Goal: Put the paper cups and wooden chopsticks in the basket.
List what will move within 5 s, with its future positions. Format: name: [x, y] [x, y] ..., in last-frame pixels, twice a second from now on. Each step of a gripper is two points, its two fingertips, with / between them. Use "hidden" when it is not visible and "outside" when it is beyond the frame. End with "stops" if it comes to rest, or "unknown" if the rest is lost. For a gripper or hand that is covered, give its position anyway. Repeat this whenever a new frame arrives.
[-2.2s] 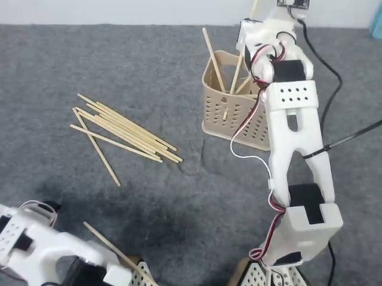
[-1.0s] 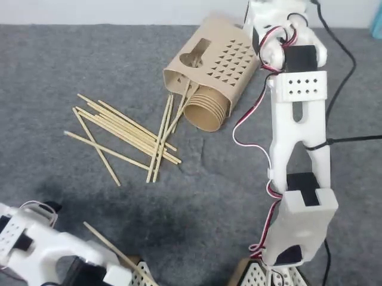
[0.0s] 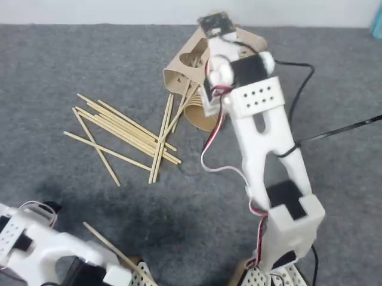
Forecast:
beige plastic basket: [215, 64] [215, 64] [215, 64] [215, 64] [215, 64] [216, 64] [217, 59] [215, 57] [207, 67] [208, 70] [223, 84]
stack of brown paper cups: [209, 104] [209, 104] [209, 104] [208, 104] [208, 104] [211, 102] [218, 96] [223, 86] [225, 75] [229, 66] [248, 78]
wooden chopstick: [184, 108] [184, 108] [184, 108] [183, 108] [184, 108] [184, 107] [187, 106] [190, 105] [188, 105] [167, 89] [176, 80]
wooden chopstick: [185, 94] [185, 94] [185, 94] [185, 94] [185, 94] [186, 94] [188, 91] [188, 88] [180, 90] [167, 77] [176, 77]
right gripper: [218, 92]/[230, 89] [210, 127]/[225, 121] [206, 132]/[231, 123] [215, 127]/[236, 119] [208, 122]/[230, 115] [211, 115]/[231, 108] [222, 96]/[239, 92] [233, 82]/[245, 80] [239, 73]/[249, 72] [248, 68]/[256, 68] [265, 81]/[272, 82]

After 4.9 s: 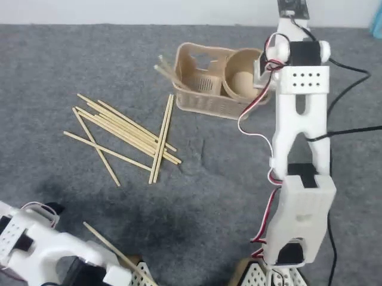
beige plastic basket: [222, 82] [226, 94] [219, 90] [212, 86] [210, 87] [209, 89] [207, 95] [212, 97] [216, 95] stops
stack of brown paper cups: [246, 75] [255, 91] [244, 73] [232, 55] [232, 55] [233, 64] [232, 78] [236, 80] [241, 74] stops
wooden chopstick: [176, 80] hidden hidden [177, 73] [174, 75] [173, 77] [171, 84] [178, 77] [181, 70] stops
wooden chopstick: [176, 77] hidden hidden [182, 64] [176, 68] [173, 71] [170, 80] [177, 74] [183, 66] stops
left gripper: [64, 207]/[57, 211] [65, 207]/[57, 211] [65, 207]/[58, 211] [66, 207]/[58, 211] [66, 207]/[58, 211] [66, 207]/[58, 211] [66, 207]/[58, 211] [66, 207]/[58, 211] [66, 207]/[58, 211] [69, 210]/[61, 213] [80, 214]/[70, 218]
right gripper: [263, 79]/[270, 79] [272, 90]/[280, 91] [261, 72]/[269, 72] [249, 55]/[257, 54] [249, 57]/[257, 57] [251, 66]/[259, 65] [251, 78]/[259, 78] [252, 80]/[262, 80] [260, 71]/[277, 71] [258, 111]/[276, 108] [248, 157]/[262, 152]

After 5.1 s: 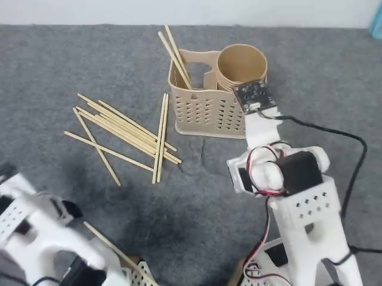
left gripper: [82, 214]/[72, 219] [92, 219]/[81, 224] [93, 223]/[85, 227] [87, 214]/[79, 218] [84, 204]/[75, 208] [89, 224]/[81, 227] [93, 222]/[85, 225] [87, 201]/[78, 204] [44, 188]/[36, 194] outside outside
right gripper: [246, 166]/[259, 161] [245, 167]/[258, 163] [244, 169]/[257, 164] [242, 176]/[255, 171] [237, 190]/[249, 185] [231, 196]/[242, 189] [230, 197]/[241, 190] [223, 203]/[233, 196] [190, 240]/[195, 229] [161, 274]/[163, 262] [147, 281]/[150, 270]

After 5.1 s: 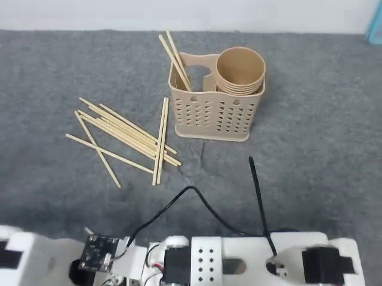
wooden chopstick: [121, 263] [121, 263] [121, 263] [120, 263] [120, 263] [120, 263] [123, 260] [128, 255] [132, 250] [137, 249] [137, 249]
left gripper: outside outside outside [56, 197]/[45, 202] [94, 211]/[83, 215] [95, 228]/[84, 229] [103, 229]/[91, 228] [112, 225]/[100, 224] [122, 221]/[109, 219] [130, 206]/[116, 204] [138, 200]/[115, 197]
right gripper: [144, 282]/[147, 271] [144, 281]/[147, 270] [151, 229]/[160, 219] [182, 190]/[192, 182] [196, 178]/[207, 169] stops

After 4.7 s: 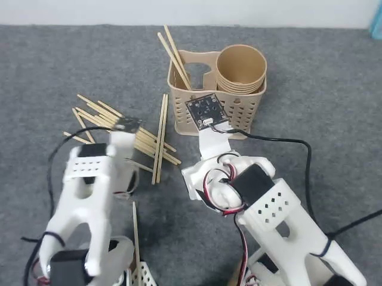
wooden chopstick: [137, 249] [137, 249] [137, 249] [137, 249] [137, 249] [141, 249] [154, 248] [164, 219] [184, 128] [200, 50] [201, 37]
left gripper: [128, 198]/[115, 197] [144, 201]/[116, 197] [118, 188]/[79, 194] [62, 187]/[24, 207] [31, 194]/[2, 220] [21, 196]/[0, 223] [21, 196]/[0, 223] [70, 188]/[37, 208] [110, 185]/[70, 198] [121, 187]/[81, 197] [119, 186]/[81, 195]
right gripper: [198, 179]/[209, 171] [197, 180]/[208, 171] [168, 201]/[181, 191] [138, 219]/[153, 207] [131, 225]/[145, 213] [133, 228]/[144, 218] [138, 223]/[143, 220] [148, 193]/[154, 190] [180, 107]/[188, 105] [204, 26]/[214, 26] [214, 30]/[227, 30]

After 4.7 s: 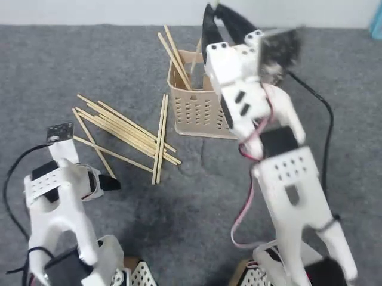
wooden chopstick: [204, 31] [199, 41] [193, 51] [188, 61] stops
wooden chopstick: [109, 151] [109, 151] [109, 151] [109, 151] [109, 151] [109, 151] [107, 154] [99, 166] [93, 173] [90, 177] [92, 123]
left gripper: [121, 187]/[82, 197] [117, 185]/[80, 194] [114, 182]/[78, 191] [110, 179]/[76, 188] [91, 152]/[62, 160] [86, 143]/[63, 147] [75, 133]/[63, 141] [75, 134]/[67, 138] [70, 137]/[64, 140] [67, 136]/[61, 139] [69, 90]/[62, 92]
right gripper: [208, 4]/[218, 4] [218, 47]/[233, 47] [229, 90]/[248, 90] [239, 133]/[263, 132] [248, 173]/[261, 171] [248, 183]/[255, 180] [247, 178]/[254, 176] stops

